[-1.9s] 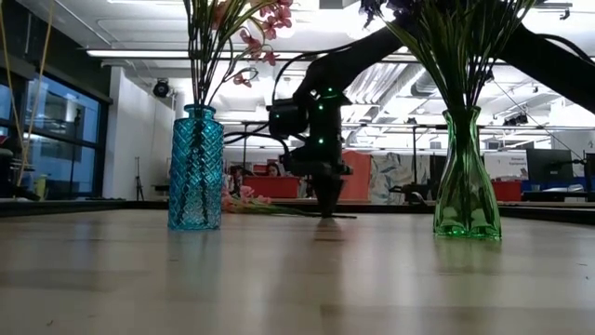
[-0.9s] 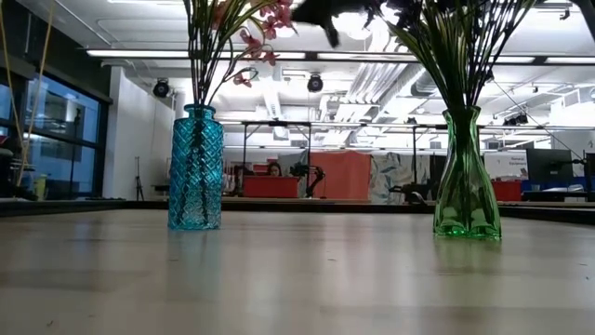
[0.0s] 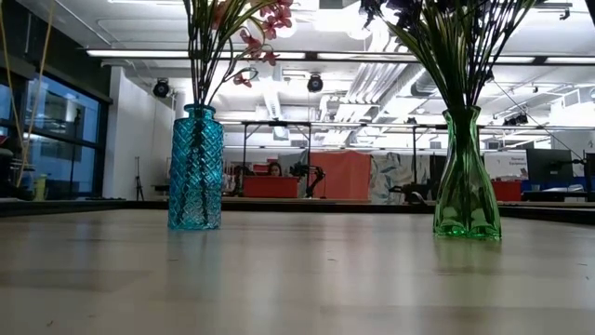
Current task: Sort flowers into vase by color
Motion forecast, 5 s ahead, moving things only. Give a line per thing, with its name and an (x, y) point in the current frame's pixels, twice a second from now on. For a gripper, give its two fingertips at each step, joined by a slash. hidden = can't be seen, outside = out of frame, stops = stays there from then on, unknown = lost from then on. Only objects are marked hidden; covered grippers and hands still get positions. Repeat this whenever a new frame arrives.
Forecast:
single pink flower stem: hidden hidden hidden hidden hidden hidden hidden (143, 40) (174, 47) (195, 53) (212, 59)
bunch of pink flowers: (226, 58) (226, 58) (226, 58) (226, 58) (226, 58) (226, 58) (226, 58) (226, 58) (226, 58) (231, 58) (241, 57)
robot's left gripper: outside outside outside outside outside outside outside outside outside (201, 16)/(201, 16) (218, 64)/(218, 64)

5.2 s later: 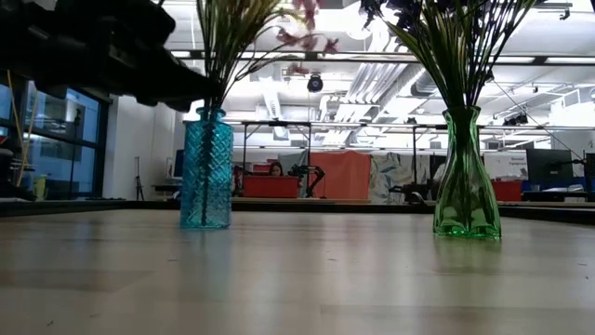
single pink flower stem: (218, 61) (231, 58) (242, 56) (258, 54) (339, 138) (380, 194) (381, 198) (380, 198) (377, 197) (375, 192) (373, 186)
blue textured glass vase: (206, 170) (212, 171) (205, 168) (205, 168) (238, 188) (254, 202) (254, 203) (254, 203) (250, 201) (247, 198) (245, 194)
bunch of pink flowers: (245, 56) (245, 56) (256, 56) (272, 58) (346, 138) (384, 192) (385, 195) (384, 195) (381, 195) (379, 191) (378, 188)
robot's left gripper: (223, 90)/(223, 90) (227, 110)/(227, 110) (230, 92)/(222, 77) (222, 90)/(211, 70) (205, 128)/(205, 127) (225, 127)/(225, 125) (274, 147)/(278, 142) (298, 184)/(308, 180) (287, 207)/(295, 205) (278, 230)/(280, 232) (295, 202)/(298, 202)

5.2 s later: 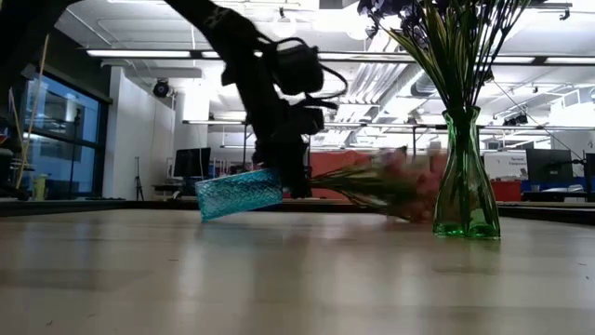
single pink flower stem: (372, 184) (341, 135) (292, 73) (220, 6) (225, 28) (241, 59) (251, 62) (262, 66) stops
blue textured glass vase: (244, 193) (231, 172) (218, 133) (213, 66) (208, 102) (212, 155) (232, 165) (252, 174) (260, 178) stops
bunch of pink flowers: (377, 186) (349, 134) (299, 72) (218, 8) (226, 27) (247, 54) (259, 58) (271, 62) (276, 63) stops
robot's left gripper: (298, 194)/(302, 193) (283, 165)/(290, 161) (258, 113)/(264, 107) (224, 43)/(229, 35) (230, 42)/(236, 36) (244, 117)/(250, 113) (267, 128)/(272, 123) (281, 117)/(289, 112) (279, 124)/(287, 119) (252, 123)/(259, 116) (220, 85)/(220, 69)

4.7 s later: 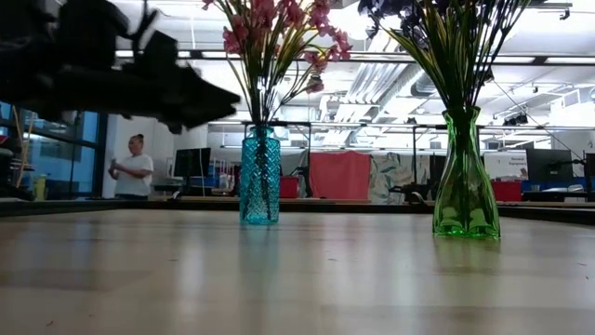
robot's left gripper: (239, 113)/(243, 103) (212, 64)/(210, 45) (198, 30)/(193, 2) (192, 18)/outside outside outside (183, 13)/(183, 12) (174, 73)/(174, 73) (174, 84)/(174, 84) stops
robot's right gripper: outside outside outside outside outside/(499, 18) (500, 16)/(498, 46) (505, 28)/(505, 29) (505, 29)/(505, 29) (505, 29)/(505, 29) (481, 26)/(481, 26) (475, 30)/(475, 30)

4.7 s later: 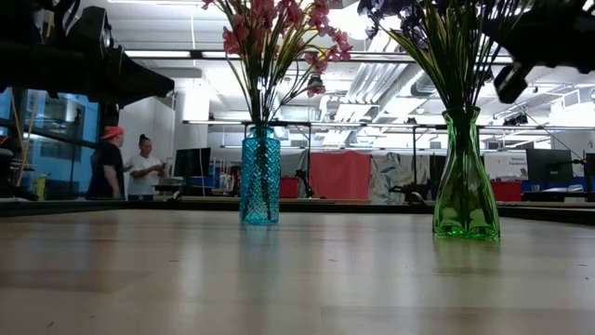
robot's left gripper: (174, 83)/(174, 83) (174, 83)/(174, 83) (174, 83)/(174, 83) (174, 83)/(174, 83) (157, 52)/(157, 52) (146, 34)/(146, 34) (153, 61)/(153, 61) (142, 66)/(142, 66) stops
robot's right gripper: (476, 30)/(476, 30) (481, 24)/(481, 24) (474, 76)/(474, 76) (474, 81)/(474, 81) (475, 74)/(475, 74) stops

